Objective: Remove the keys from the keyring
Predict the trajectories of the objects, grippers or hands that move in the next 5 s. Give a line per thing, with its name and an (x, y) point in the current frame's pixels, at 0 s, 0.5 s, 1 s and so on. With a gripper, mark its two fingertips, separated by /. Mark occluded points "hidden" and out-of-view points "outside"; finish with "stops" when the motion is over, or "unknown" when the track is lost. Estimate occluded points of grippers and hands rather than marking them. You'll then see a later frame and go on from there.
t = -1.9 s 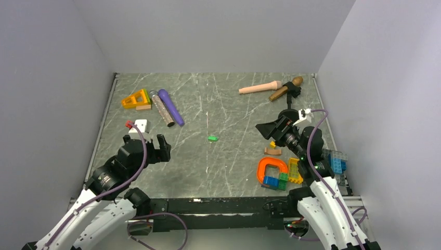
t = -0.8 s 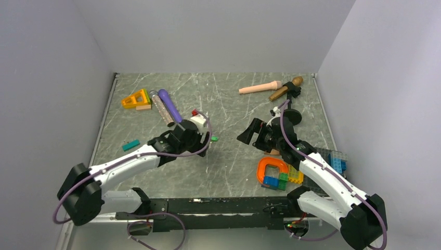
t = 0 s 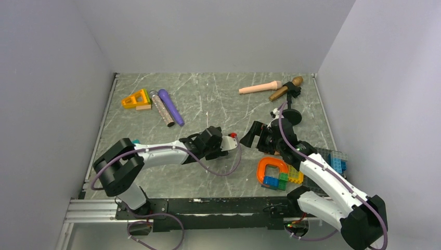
keyring with key and green tag: hidden hidden hidden hidden hidden (203, 135) (210, 137) (215, 140) (215, 143) (212, 146) (210, 146)
robot's left gripper: (209, 135)/(213, 149) (211, 135)/(213, 148) (214, 133)/(216, 142) (215, 138)/(215, 138) (216, 130)/(216, 130) (214, 118)/(214, 118) (217, 127)/(217, 127) (218, 132)/(218, 132) (215, 133)/(215, 133) (212, 137)/(212, 137) (208, 137)/(208, 137)
robot's right gripper: (241, 141)/(257, 146) (242, 142)/(259, 147) (243, 142)/(259, 147) (243, 143)/(260, 148) (242, 138)/(259, 143) (241, 133)/(254, 137) (238, 131)/(238, 129) (238, 143)/(228, 135) (223, 157)/(211, 146) (211, 158)/(205, 153) (207, 158)/(204, 155)

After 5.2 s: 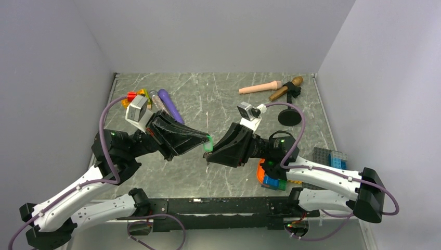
keyring with key and green tag: (209, 146) (210, 146) (209, 146) (202, 155) (206, 172) (210, 181) (211, 184) (212, 185) (210, 183) (208, 177) (208, 169)
robot's left gripper: (208, 136)/(208, 136) (209, 136)/(209, 136) (210, 137)/(210, 137) (193, 143)/(193, 149) (186, 154)/(188, 164) (197, 165)/(200, 174) (202, 172)/(203, 177) (204, 176)/(205, 179) (206, 179)/(206, 179) (205, 174)/(205, 174) (203, 162)/(203, 162)
robot's right gripper: (207, 158)/(204, 155) (205, 157)/(204, 155) (204, 158)/(204, 157) (198, 157)/(198, 157) (205, 172)/(205, 172) (209, 182)/(209, 182) (208, 185)/(208, 184) (207, 185)/(207, 185) (207, 184)/(207, 184) (210, 183)/(215, 168) (209, 170)/(213, 160)

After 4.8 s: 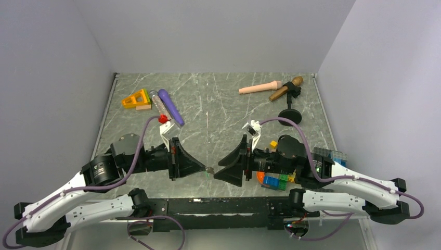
keyring with key and green tag: (209, 171) (206, 165) (202, 163) (201, 167) (201, 165) (201, 165) (201, 166) (200, 167) (200, 168) (215, 173) (214, 177)
robot's left gripper: (204, 167)/(204, 167) (203, 161)/(203, 161) (200, 160)/(200, 160) (198, 160)/(198, 160) (198, 159)/(198, 159) (198, 158)/(198, 158) (198, 158)/(198, 158) (198, 158)/(198, 158) (194, 157)/(196, 163) (194, 155)/(198, 164) (208, 164)/(209, 169)
robot's right gripper: (214, 174)/(218, 163) (205, 166)/(208, 159) (200, 167)/(202, 162) (200, 163)/(201, 160) (200, 164)/(201, 159) (199, 166)/(202, 157) (199, 163)/(200, 161) (200, 162)/(200, 162) (201, 164)/(201, 164) (218, 170)/(218, 170) (216, 173)/(216, 173)

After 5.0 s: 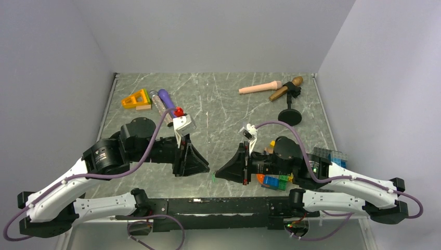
keyring with key and green tag: (214, 177) (214, 177) (212, 174) (209, 166) (207, 159) (205, 155) (204, 159) (200, 160) (201, 162) (205, 165) (207, 168)
robot's left gripper: (208, 164)/(209, 169) (211, 166)/(212, 170) (214, 170)/(214, 170) (211, 163)/(211, 163) (207, 150)/(207, 150) (207, 146)/(207, 146) (203, 152)/(203, 152) (193, 152)/(193, 152) (180, 147)/(182, 150) (197, 150)/(200, 158) (207, 161)/(207, 161)
robot's right gripper: (216, 173)/(216, 173) (215, 173)/(215, 173) (216, 173)/(216, 173) (213, 165)/(213, 165) (208, 152)/(208, 152) (207, 151)/(207, 150) (205, 154)/(205, 154) (203, 154)/(203, 154) (203, 157)/(203, 157) (205, 161)/(205, 161) (208, 163)/(208, 163)

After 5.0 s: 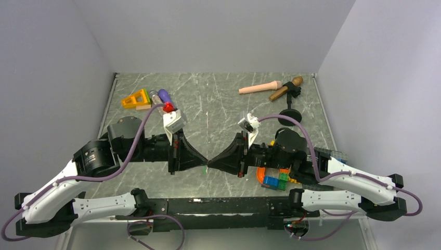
keyring with key and green tag: (207, 168) (204, 164) (202, 159) (201, 157) (201, 161) (202, 162) (202, 165) (201, 166) (203, 165) (205, 163) (204, 160)
robot's left gripper: (207, 161)/(207, 161) (206, 157)/(206, 157) (203, 150)/(203, 150) (201, 146)/(201, 147) (182, 136)/(185, 148) (197, 151)/(200, 159) (199, 154)/(200, 160) (201, 159)/(201, 159) stops
robot's right gripper: (208, 163)/(208, 163) (207, 159)/(207, 159) (204, 153)/(204, 153) (202, 151)/(202, 150) (203, 156)/(203, 156) (203, 159)/(203, 159) (203, 161)/(203, 161) (203, 161)/(203, 161) (203, 166)/(204, 157) (208, 164)/(208, 157) (206, 162)/(206, 156)

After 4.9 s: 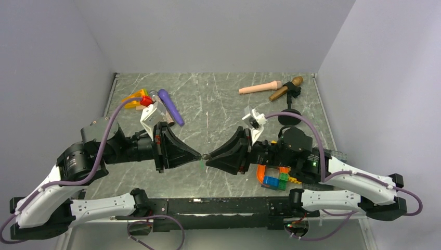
keyring with key and green tag: (204, 160) (204, 161) (205, 164) (205, 164) (204, 168) (203, 171) (201, 173) (199, 166) (199, 159) (201, 156) (204, 159)
robot's left gripper: (201, 156)/(201, 156) (202, 156)/(202, 156) (203, 159)/(203, 159) (204, 159)/(204, 159) (206, 161)/(206, 161) (205, 163)/(205, 163) (203, 165)/(203, 165) (202, 158)/(202, 158) (200, 150)/(200, 150) (201, 154)/(201, 154) (203, 155)/(203, 155)
robot's right gripper: (206, 162)/(207, 156) (204, 162)/(205, 160) (204, 163)/(204, 162) (204, 163)/(204, 163) (205, 165)/(205, 165) (202, 167)/(202, 167) (198, 169)/(198, 169) (200, 164)/(199, 164) (194, 164)/(195, 154) (200, 158)/(202, 144) (208, 150)/(212, 135)

